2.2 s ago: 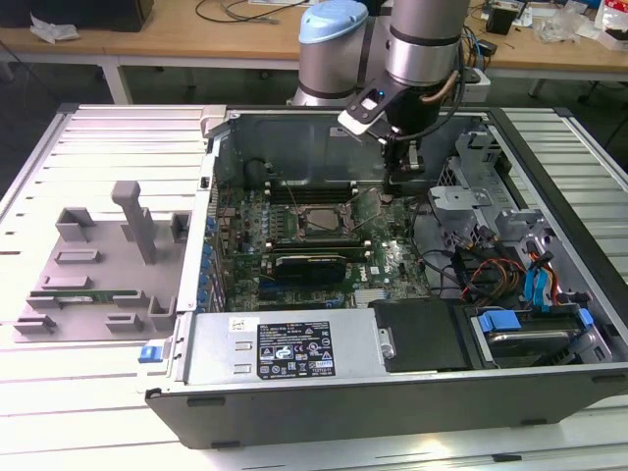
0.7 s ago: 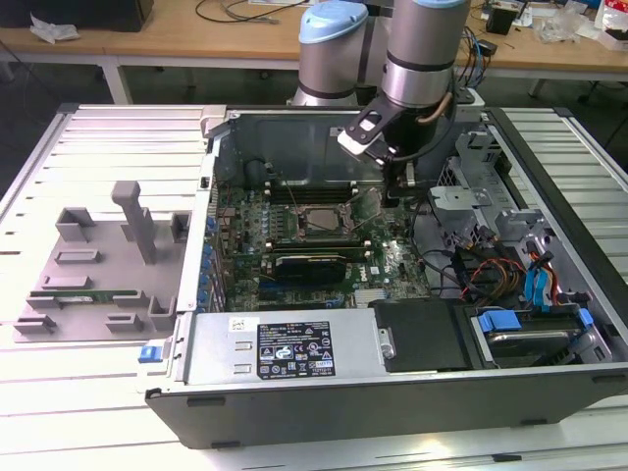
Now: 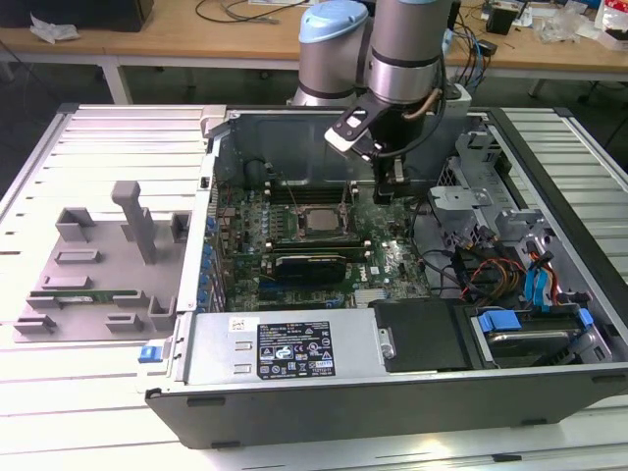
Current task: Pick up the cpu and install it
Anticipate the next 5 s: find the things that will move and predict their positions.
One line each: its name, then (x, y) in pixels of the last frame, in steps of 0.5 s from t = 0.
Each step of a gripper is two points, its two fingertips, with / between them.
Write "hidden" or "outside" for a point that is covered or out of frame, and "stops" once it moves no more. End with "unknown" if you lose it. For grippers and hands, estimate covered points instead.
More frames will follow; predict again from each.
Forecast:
metal CPU socket load plate: (345, 204) (345, 204) (345, 204) (345, 204) (330, 214) (324, 218) stops
gripper: (381, 203)/(381, 203) (375, 201)/(375, 201) (365, 200)/(365, 200) (362, 200)/(361, 200) (356, 200)/(356, 200) (354, 200)/(354, 200) (340, 203)/(340, 203) (333, 207)/(333, 207) (326, 212)/(326, 211) stops

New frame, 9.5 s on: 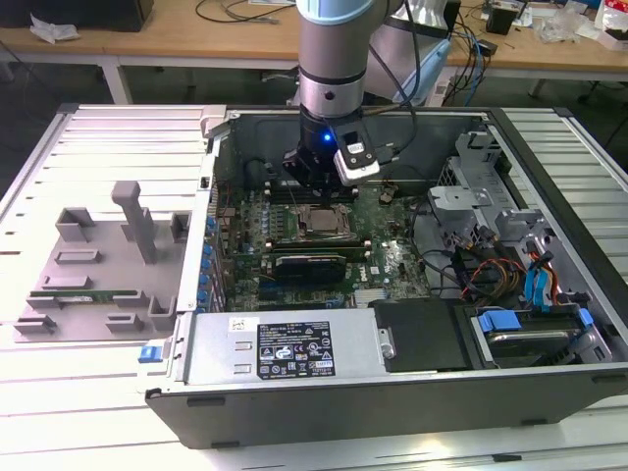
gripper: (326, 207)/(326, 207) (326, 207)/(325, 207) (325, 207)/(325, 207) (324, 207)/(324, 207) (320, 207)/(320, 207) (316, 210)/(316, 210) (315, 216)/(314, 216) (312, 218)/(312, 218) (311, 220)/(311, 220) stops

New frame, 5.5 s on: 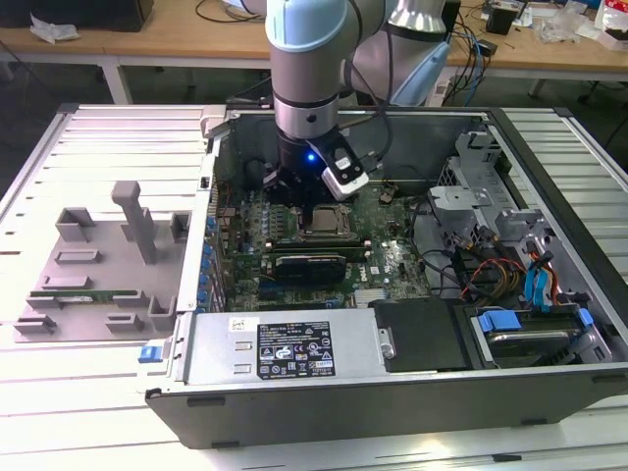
gripper: (308, 221)/(308, 221) (304, 221)/(304, 221) (304, 222)/(304, 222) (304, 223)/(304, 223) (304, 223)/(303, 223) (304, 221)/(304, 221) (304, 214)/(304, 214) (314, 214)/(314, 214) (325, 215)/(325, 215) (326, 218)/(325, 218) (327, 208)/(327, 208)

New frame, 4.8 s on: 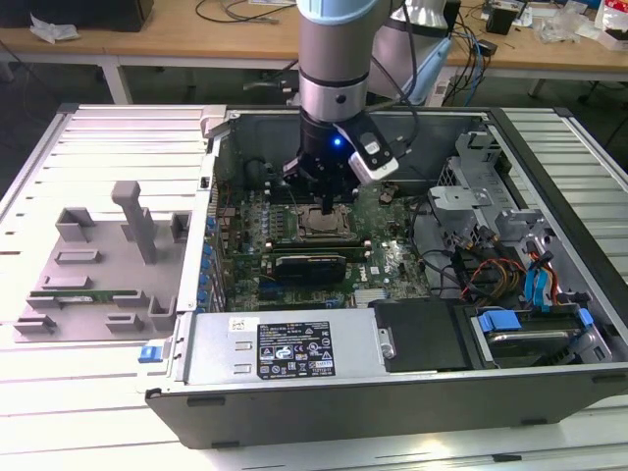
gripper: (326, 214)/(326, 214) (328, 203)/(327, 203) (328, 203)/(327, 203) (328, 203)/(327, 203) (328, 202)/(328, 202) (328, 197)/(328, 197) (329, 196)/(328, 196) (321, 196)/(320, 196) (300, 195)/(300, 195) (285, 196)/(284, 196) (278, 188)/(277, 188)

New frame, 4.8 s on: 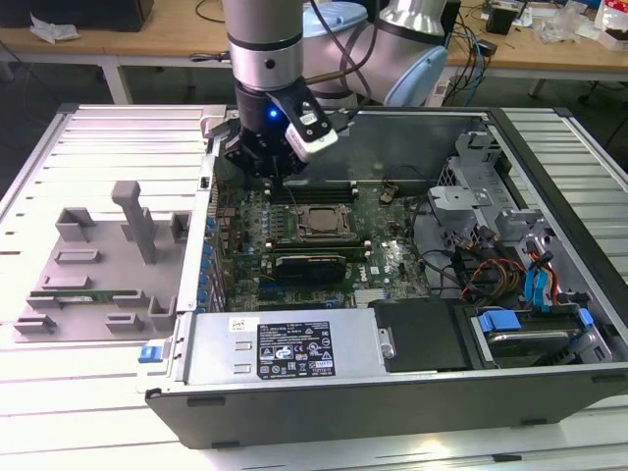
thin metal socket lever: (291, 195) (291, 195) (291, 195) (291, 195) (293, 195) (303, 196) (313, 196) stops
gripper: (279, 195)/(279, 195) (276, 182)/(275, 182) (274, 178)/(273, 178) (275, 182)/(274, 182) (278, 181)/(277, 181) (286, 181)/(286, 181) (301, 181)/(301, 181) (312, 182)/(312, 182) (314, 183)/(313, 183) (314, 190)/(314, 190) (317, 194)/(317, 194)

